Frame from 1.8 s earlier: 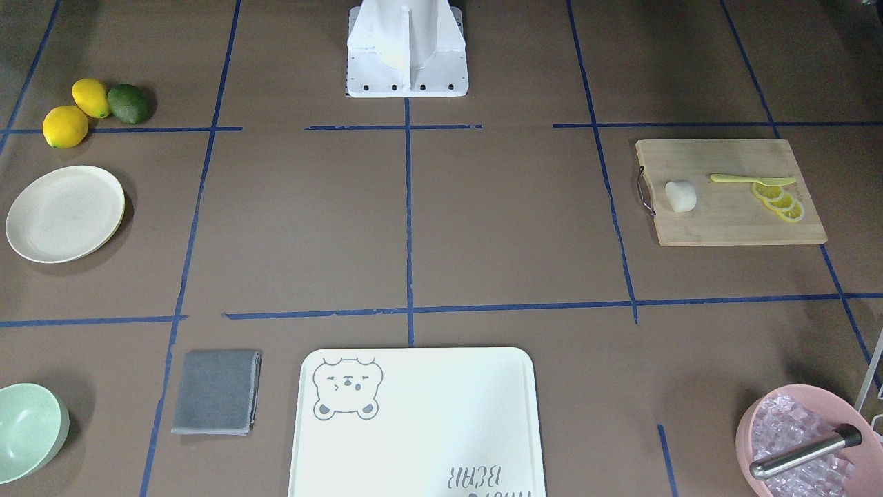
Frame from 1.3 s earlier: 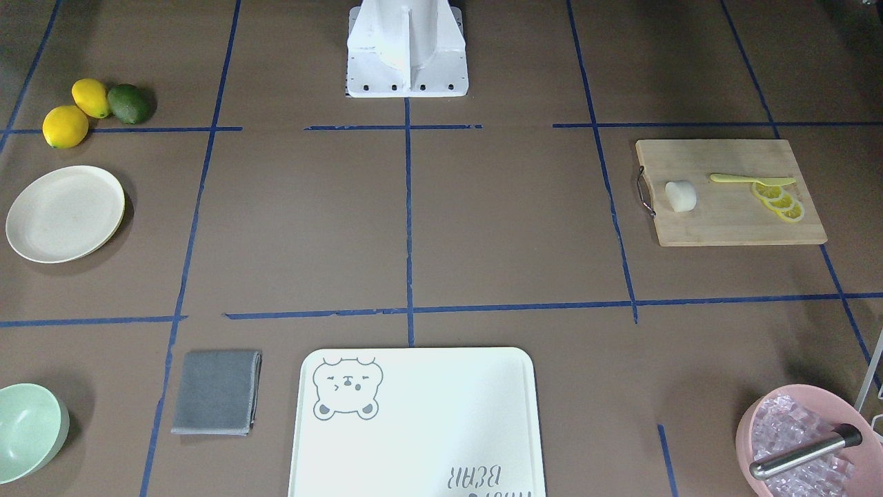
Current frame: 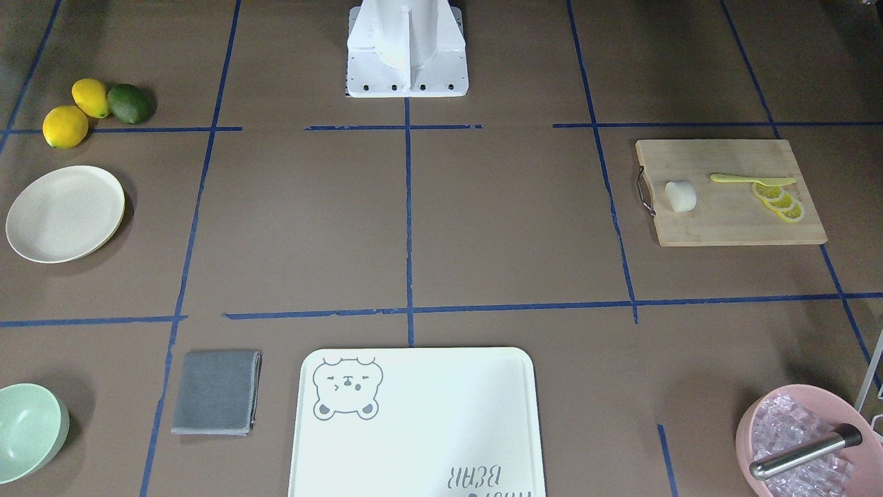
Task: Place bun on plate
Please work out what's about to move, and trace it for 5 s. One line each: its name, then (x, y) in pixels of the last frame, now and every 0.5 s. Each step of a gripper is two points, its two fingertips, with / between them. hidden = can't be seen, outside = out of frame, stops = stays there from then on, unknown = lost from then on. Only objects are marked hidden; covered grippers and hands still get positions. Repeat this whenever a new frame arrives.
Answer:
round cream plate: (65, 214) (65, 214) (65, 214) (65, 214) (64, 214) (62, 211) (59, 202) (78, 215) (211, 213) (343, 210) (411, 209)
robot's right gripper: outside outside (29, 206)/outside (36, 210)/outside (39, 211)/(0, 214) (26, 214)/(23, 215) (4, 197)/(2, 198) (30, 217)/(29, 217) (229, 236)/(227, 237) (354, 210)/(353, 210) (366, 204)/(364, 204)

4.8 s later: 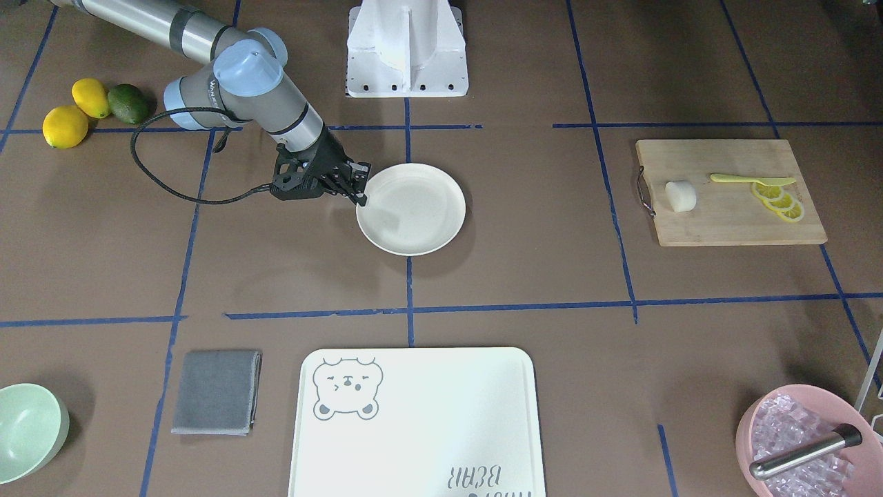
robot's left gripper: outside outside outside outside/(843, 184) (793, 183)/(745, 185) (722, 196)/(681, 201) (702, 200)/(663, 204) (707, 185)/(668, 189) (703, 184)/(663, 188) (696, 188)/(663, 190) (687, 191)/(669, 192)
robot's right gripper: (365, 204)/(364, 204) (365, 204)/(362, 204) (374, 203)/(344, 205) (352, 203)/(306, 204) (300, 218)/(247, 223) (243, 231)/(188, 235) (209, 228)/(152, 231) (192, 226)/(134, 230) (177, 228)/(120, 231) (153, 229)/(95, 232) (114, 224)/(54, 229)

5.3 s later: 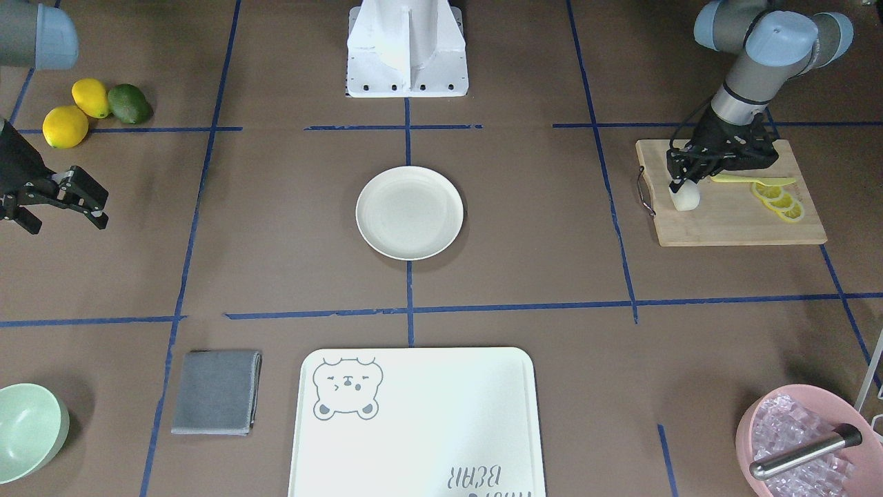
white bun: (684, 195) (639, 195) (593, 195) (513, 196) (429, 198) (417, 207) (407, 214) stops
robot's left gripper: (685, 190)/(672, 190) (679, 181)/(667, 182) (605, 189)/(590, 191) (515, 184)/(500, 186) (436, 192)/(421, 193) (413, 204)/(399, 205) (414, 209)/(399, 209) (416, 209)/(398, 209) (426, 206)/(388, 207) (434, 206)/(385, 205) (538, 217)/(484, 216)
robot's right gripper: (105, 224)/(44, 229) (62, 217)/(1, 222) outside outside outside outside outside outside outside outside outside

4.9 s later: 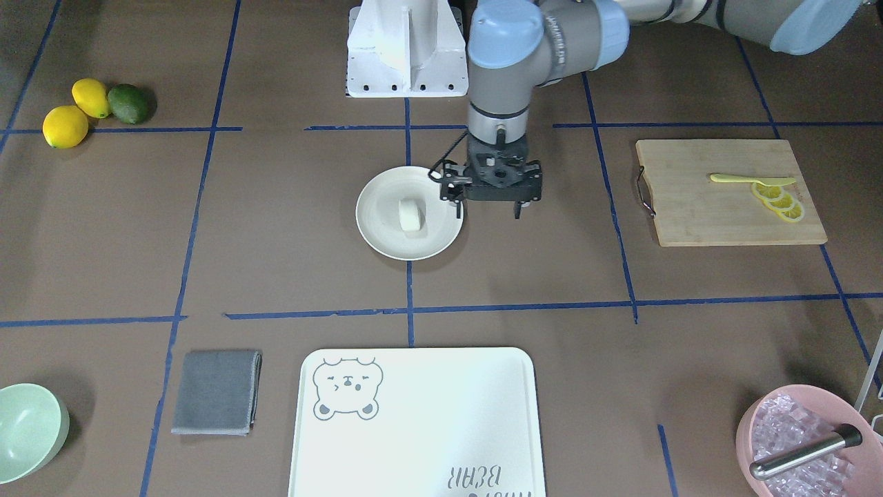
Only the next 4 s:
robot's left gripper: (508, 216)/(455, 216) (662, 221)/(606, 216) (854, 210)/(794, 202) outside outside outside outside stops

